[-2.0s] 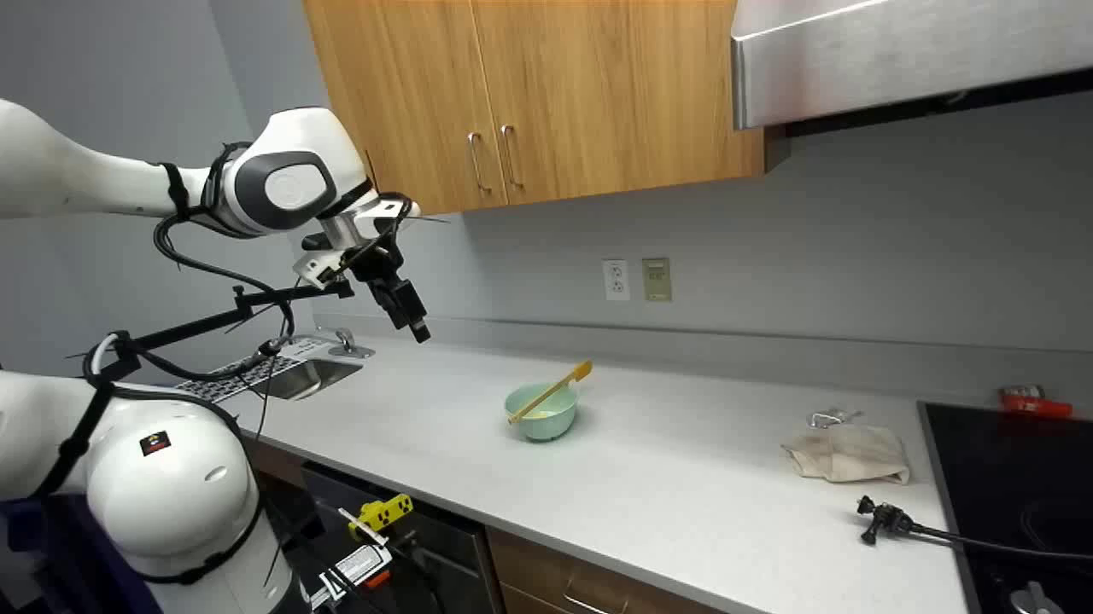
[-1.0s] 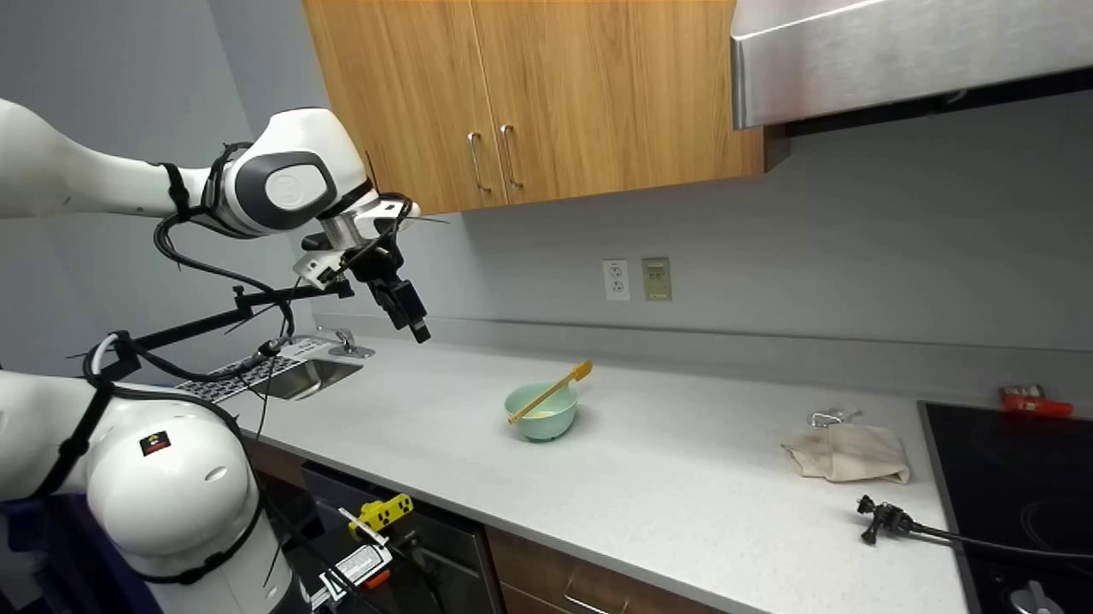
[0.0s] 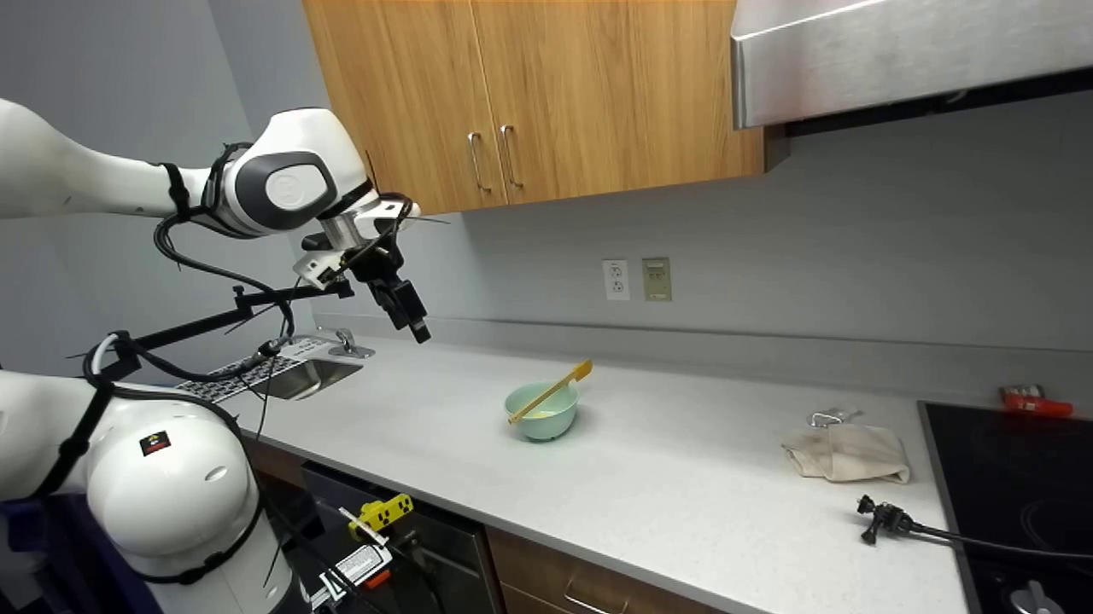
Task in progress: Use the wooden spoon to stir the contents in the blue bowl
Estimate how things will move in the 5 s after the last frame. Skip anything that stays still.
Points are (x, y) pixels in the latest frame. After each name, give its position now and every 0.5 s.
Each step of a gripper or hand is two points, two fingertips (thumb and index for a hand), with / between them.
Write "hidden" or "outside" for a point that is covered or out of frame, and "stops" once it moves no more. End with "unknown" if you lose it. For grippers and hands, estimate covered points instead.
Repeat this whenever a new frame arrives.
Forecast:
gripper: (425, 338)/(405, 327) (426, 341)/(406, 330) (426, 341)/(406, 330) (433, 342)/(409, 334) (456, 339)/(424, 339) (460, 342)/(428, 339) (460, 342)/(427, 339) (463, 342)/(430, 340) (490, 341)/(457, 341) (510, 354)/(477, 354) (521, 375)/(488, 372)

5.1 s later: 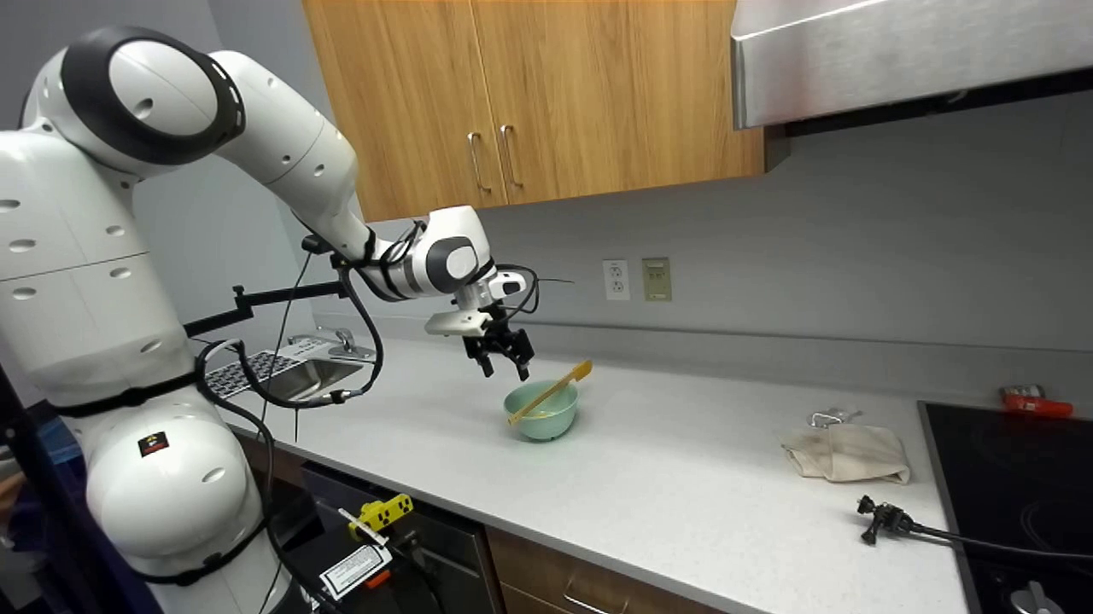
human hand: (20, 478)/(17, 498) (30, 498)/(43, 516) (32, 503)/(48, 526) (35, 507)/(52, 536) (41, 512)/(60, 544) (31, 494)/(48, 525) (28, 493)/(46, 519) (35, 511)/(53, 530) (35, 518)/(54, 535) (26, 508)/(44, 523) (14, 477)/(23, 491)
gripper: (524, 377)/(492, 375) (536, 340)/(503, 343) (539, 341)/(506, 344) (538, 351)/(505, 353) (537, 377)/(504, 377) (536, 388)/(503, 387) (541, 393)/(508, 392) (545, 399)/(512, 397) (541, 413)/(516, 411) (536, 420)/(531, 420) (533, 418)/(531, 418)

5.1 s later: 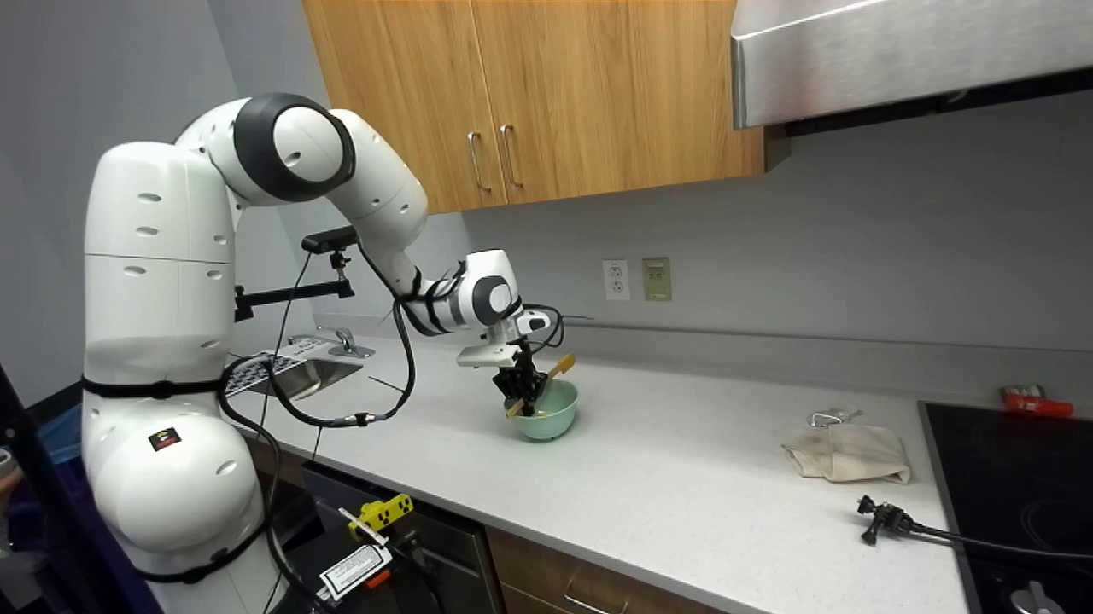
wooden spoon: (543, 384) (535, 366) (518, 371) (503, 384) (507, 389) (516, 391) (525, 394) (532, 397) (523, 401) (513, 402) (523, 405)
human hand: (10, 469)/(17, 483) outside outside (20, 479)/(36, 500) (25, 477)/(44, 498) (31, 474)/(54, 496) (37, 471)/(64, 493) (35, 472)/(59, 494) (31, 471)/(55, 493) (34, 482)/(58, 502) (32, 480)/(54, 500)
gripper: (531, 414)/(529, 414) (526, 396)/(523, 396) (508, 403)/(506, 403) (488, 411)/(485, 412) (497, 412)/(495, 413) (480, 417)/(477, 417) (509, 407)/(507, 408) (528, 407)/(525, 408) (515, 412)/(512, 413) (504, 414)/(501, 415) (520, 418)/(517, 419)

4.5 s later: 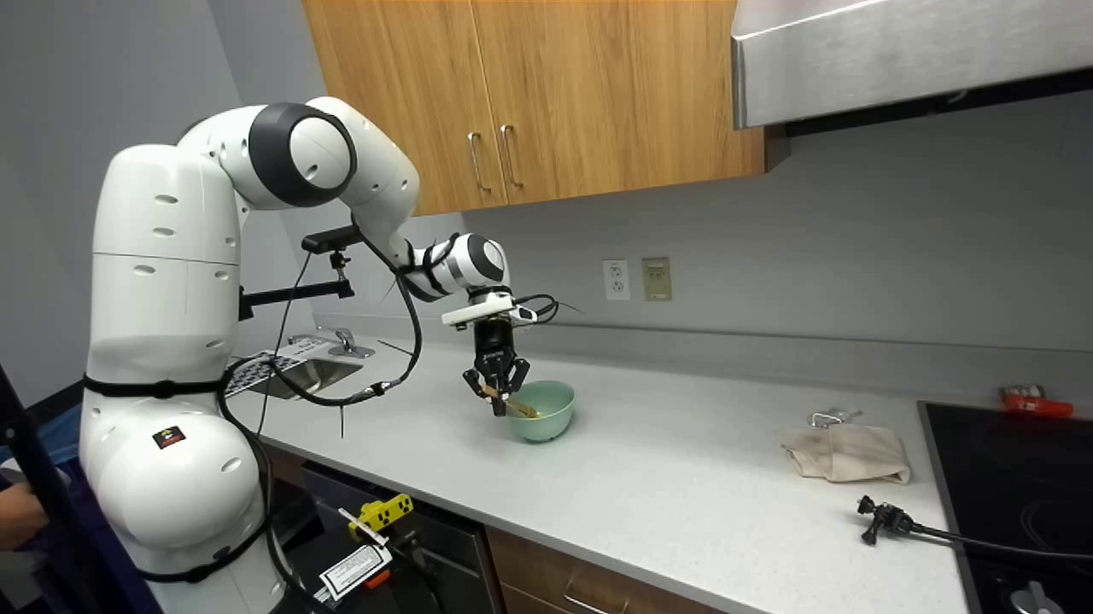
wooden spoon: (512, 403) (524, 405) (532, 404) (535, 399) (534, 399) (534, 396) (533, 393) (523, 396) (511, 401) (501, 403) (497, 400)
human hand: (34, 483)/(58, 503) (32, 479)/(54, 500) (31, 477)/(51, 497) (28, 475)/(48, 496) (18, 474)/(35, 498) (22, 483)/(39, 508) (26, 492)/(43, 518) (25, 490)/(43, 515) stops
gripper: (504, 414)/(501, 415) (521, 419)/(518, 420) (528, 417)/(525, 418) (526, 410)/(523, 411) (526, 409)/(523, 410) (523, 399)/(520, 400) (524, 400)/(522, 401) (523, 415)/(521, 416) (505, 421)/(502, 421) (490, 418)/(487, 418) (490, 411)/(487, 411)

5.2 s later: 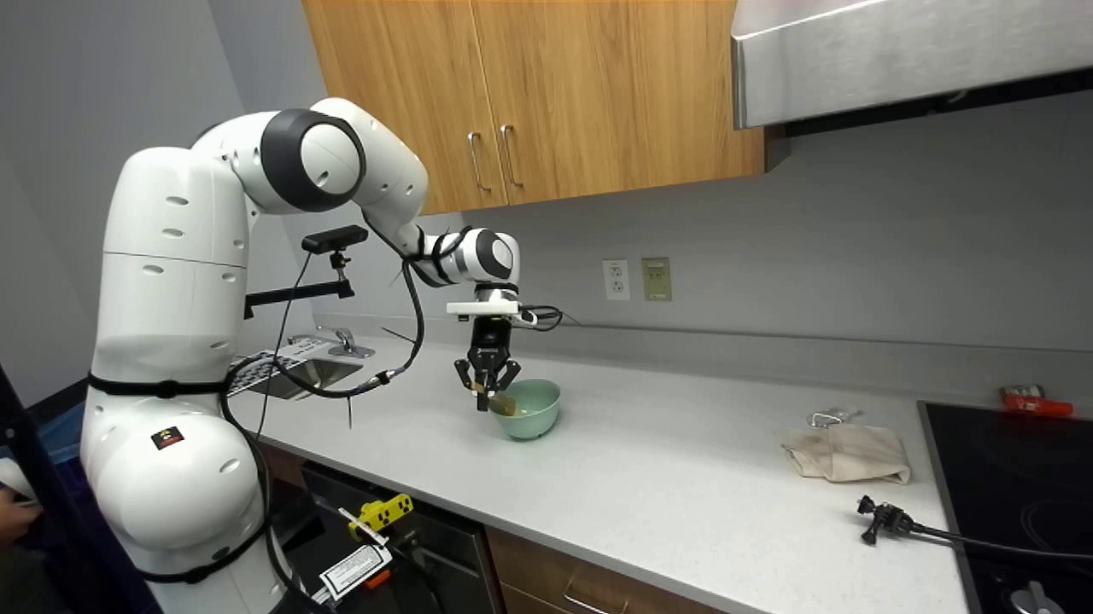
wooden spoon: (495, 399) (508, 405) (518, 402) (511, 380) (514, 398) (512, 398) (510, 395) (509, 393) (512, 398) (513, 402) (499, 397)
gripper: (486, 411)/(483, 411) (498, 421)/(495, 421) (510, 416)/(508, 417) (501, 391)/(499, 392) (506, 411)/(503, 411) (503, 430)/(500, 431) (489, 422)/(486, 421) (501, 404)/(498, 404) (520, 410)/(518, 411) (508, 420)/(505, 420) (484, 414)/(481, 413)

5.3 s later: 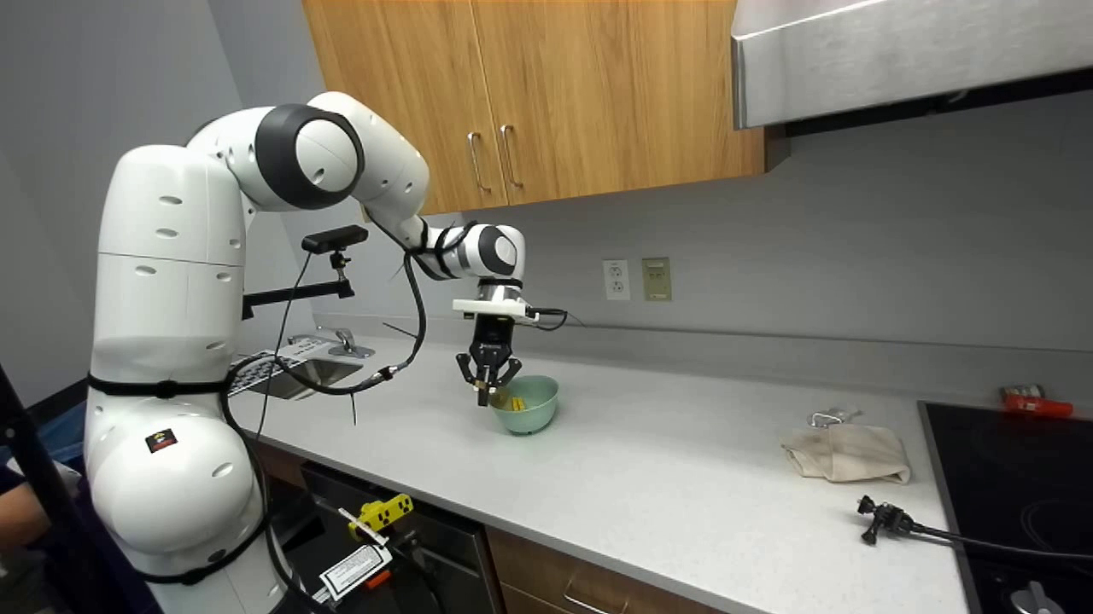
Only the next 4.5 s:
wooden spoon: (492, 394) (493, 396) (494, 399) (498, 400) (510, 399) (517, 401) (523, 401) (519, 400) (507, 399) (519, 401)
human hand: (38, 481)/(65, 498) (36, 480)/(64, 497) (35, 480)/(63, 497) (32, 483)/(58, 500) (20, 498)/(44, 515) stops
gripper: (486, 406)/(483, 406) (503, 412)/(500, 412) (494, 422)/(491, 422) (487, 415)/(484, 415) (503, 416)/(500, 416) (512, 419)/(509, 419) (525, 416)/(522, 416) (512, 417)/(509, 418) (496, 416)/(493, 416) (514, 418)/(511, 418)

